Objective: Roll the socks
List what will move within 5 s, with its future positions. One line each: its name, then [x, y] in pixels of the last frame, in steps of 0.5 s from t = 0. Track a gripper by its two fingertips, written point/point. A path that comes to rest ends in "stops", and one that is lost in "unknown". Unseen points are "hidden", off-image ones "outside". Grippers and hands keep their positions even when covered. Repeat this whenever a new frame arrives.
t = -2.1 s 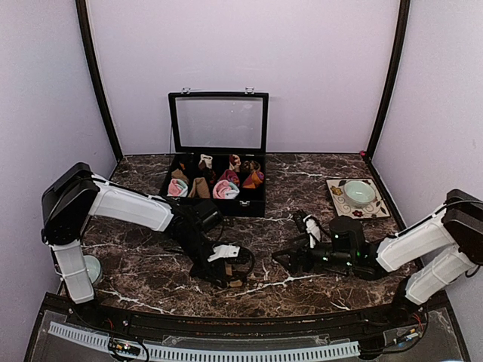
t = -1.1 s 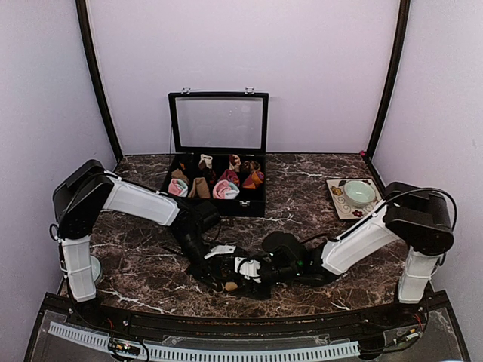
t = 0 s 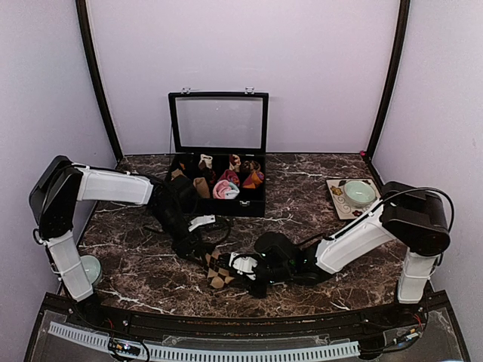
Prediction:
brown argyle socks: [220, 271] [221, 268] [218, 262] [217, 259] [218, 260] [221, 263] [224, 265] [228, 267] [231, 268] [234, 267] [236, 266]
left gripper: [205, 266]/[212, 259] [215, 259]/[223, 254] [202, 231]/[217, 225] [180, 225]/[200, 220] [182, 241]/[200, 237] [196, 260]/[210, 256] [210, 279]/[220, 274] [215, 281]/[223, 276] [219, 281]/[227, 276] [223, 277]/[230, 272] [224, 275]/[231, 270]
right gripper: [226, 281]/[226, 265] [229, 279]/[228, 265] [225, 278]/[225, 264] [225, 277]/[225, 264] [227, 277]/[226, 265] [228, 279]/[227, 267] [229, 280]/[229, 269] [234, 282]/[232, 270] [242, 282]/[241, 272] [275, 268]/[290, 284] [298, 233]/[310, 255]

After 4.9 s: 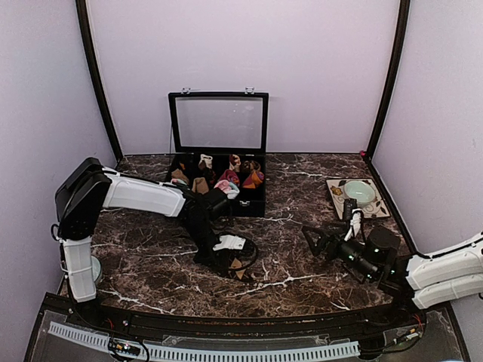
brown argyle socks: [235, 266] [236, 266] [236, 265] [236, 265] [234, 264] [230, 262] [225, 258] [225, 257] [224, 256] stops
left gripper: [224, 275]/[231, 270] [225, 274]/[232, 269] [224, 273]/[231, 268] [224, 273]/[231, 268] [223, 273]/[230, 267] [219, 270]/[226, 264] [213, 256]/[221, 251] [220, 253]/[227, 247] [221, 246]/[229, 241] [199, 236]/[214, 232] [183, 253]/[203, 254]
right gripper: [302, 228]/[314, 254] [266, 276]/[276, 258] [245, 279]/[251, 262] [234, 278]/[238, 263] [231, 273]/[235, 261] [229, 270]/[232, 258] [225, 269]/[226, 257] [224, 271]/[225, 258] [221, 273]/[224, 260] stops

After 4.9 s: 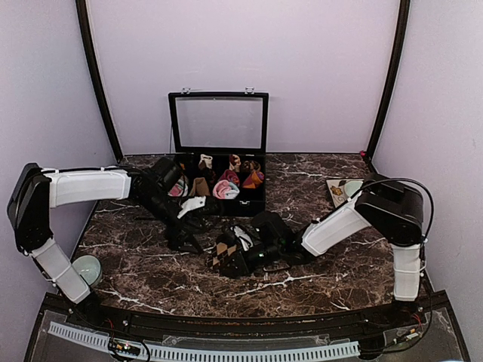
brown argyle socks: [224, 253] [224, 253] [224, 253] [226, 253] [229, 258] [232, 262] [232, 262] [232, 262] [231, 262] [225, 257] [217, 253]
left gripper: [182, 251]/[203, 252] [190, 271]/[207, 273] [206, 271]/[219, 266] [212, 269]/[221, 264] [218, 271]/[225, 265] [223, 271]/[229, 265] [223, 271]/[229, 265] [222, 271]/[228, 265] [221, 271]/[227, 265] [203, 264]/[215, 261] [175, 247]/[192, 247]
right gripper: [220, 273]/[224, 262] [220, 272]/[224, 262] [220, 272]/[224, 262] [221, 272]/[225, 262] [240, 271]/[250, 273] [268, 266]/[282, 282] [255, 280]/[263, 257] [241, 279]/[247, 259] [229, 275]/[232, 262] [222, 266]/[224, 255] [217, 264]/[219, 253]

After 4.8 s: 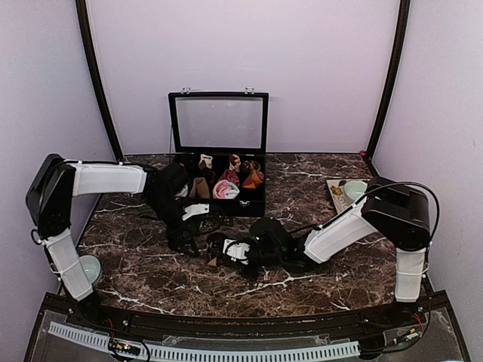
brown argyle socks: [218, 252] [214, 255] [211, 256] [213, 258] [216, 259] [219, 260] [219, 262] [218, 264] [217, 266] [216, 266] [215, 262]
left gripper: [183, 253]/[198, 255] [157, 233]/[177, 227] [178, 268]/[197, 267] [195, 276]/[209, 269] [202, 273]/[215, 267] [210, 271]/[219, 266] [214, 273]/[220, 268] [213, 276]/[220, 271] [211, 279]/[217, 275] [200, 263]/[211, 261] [187, 272]/[204, 271]
right gripper: [218, 262]/[220, 251] [215, 268]/[217, 256] [219, 268]/[219, 258] [222, 267]/[220, 258] [230, 265]/[227, 253] [252, 256]/[259, 259] [258, 262]/[269, 264] [238, 282]/[240, 256] [224, 277]/[225, 261] [223, 272]/[224, 260] [225, 270]/[225, 259]

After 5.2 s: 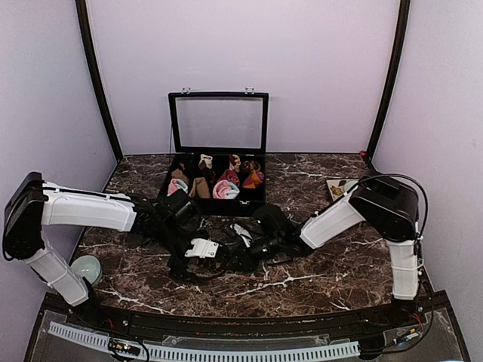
brown argyle socks: [214, 259] [214, 256] [214, 256] [215, 237] [216, 222] [216, 218] [210, 219] [203, 218] [192, 211] stops
left gripper: [181, 281]/[202, 282] [194, 271]/[211, 267] [200, 269]/[213, 264] [208, 242]/[216, 237] [209, 223]/[216, 219] [209, 217]/[215, 213] [205, 220]/[212, 215] [185, 221]/[200, 216] [177, 231]/[198, 229] [175, 235]/[197, 236] [174, 234]/[195, 235]
right gripper: [226, 269]/[225, 259] [226, 262]/[224, 253] [226, 261]/[224, 253] [228, 248]/[226, 238] [244, 212]/[253, 222] [232, 213]/[240, 202] [216, 213]/[220, 203] [210, 211]/[212, 205] [205, 212]/[206, 205] stops

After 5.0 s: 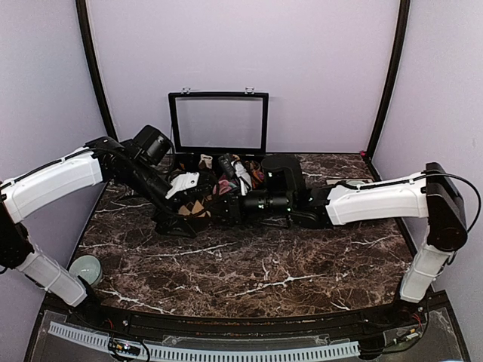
brown argyle socks: [196, 212] [194, 202] [194, 199] [193, 193] [193, 189] [197, 188] [209, 189] [236, 192] [258, 187] [257, 188] [252, 198]
left gripper: [174, 234]/[195, 235] [179, 221]/[199, 215] [180, 214]/[199, 206] [181, 208]/[198, 201] [183, 205]/[198, 197] [185, 205]/[199, 197] [181, 207]/[195, 199] [164, 212]/[181, 204] [153, 216]/[172, 207] stops
right gripper: [208, 213]/[208, 206] [205, 205]/[206, 200] [202, 204]/[204, 198] [201, 197]/[202, 192] [199, 195]/[200, 189] [207, 188]/[208, 183] [220, 186]/[221, 182] [239, 190]/[243, 190] [256, 185]/[262, 188] [252, 186]/[259, 190] [244, 202]/[255, 206]

